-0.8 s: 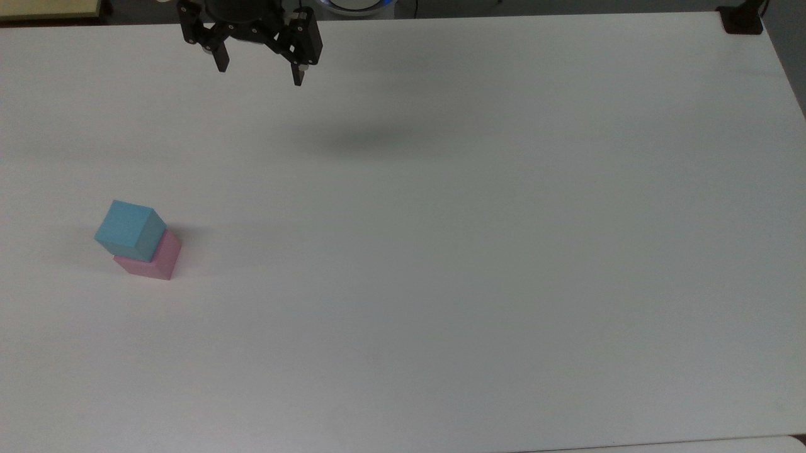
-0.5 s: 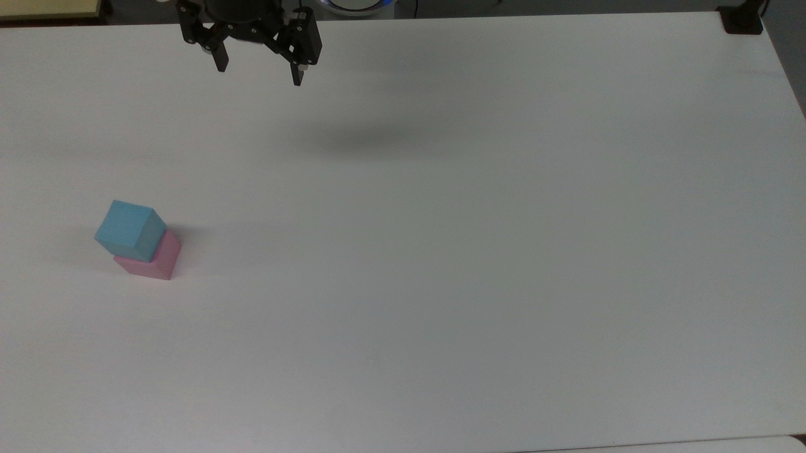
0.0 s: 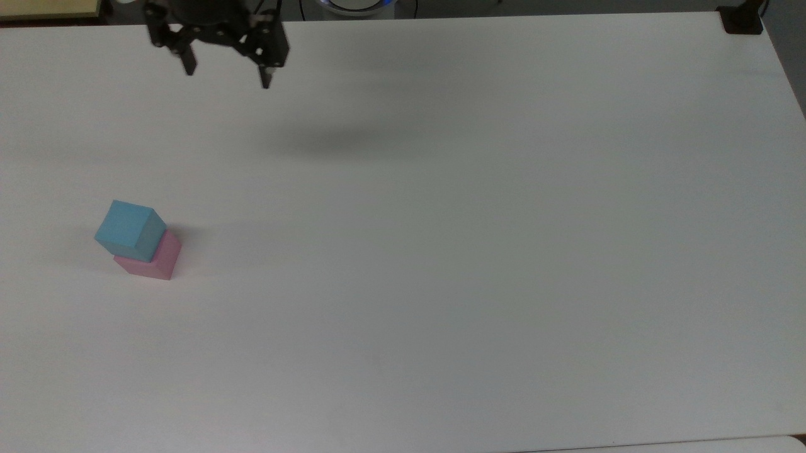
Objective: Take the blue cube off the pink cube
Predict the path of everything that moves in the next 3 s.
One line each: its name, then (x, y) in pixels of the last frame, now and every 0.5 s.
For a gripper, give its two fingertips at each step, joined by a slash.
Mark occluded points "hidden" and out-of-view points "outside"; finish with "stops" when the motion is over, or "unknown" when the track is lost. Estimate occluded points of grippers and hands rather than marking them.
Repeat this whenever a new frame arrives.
blue cube: (131, 230) (131, 230) (131, 230) (133, 234) (195, 247) (288, 260) (305, 260)
gripper: (192, 73)/(261, 84) (98, 144)/(163, 160) (86, 202)/(147, 220) (99, 222)/(149, 240) (161, 239)/(196, 249) (271, 256)/(309, 266) (259, 198)/(322, 212)

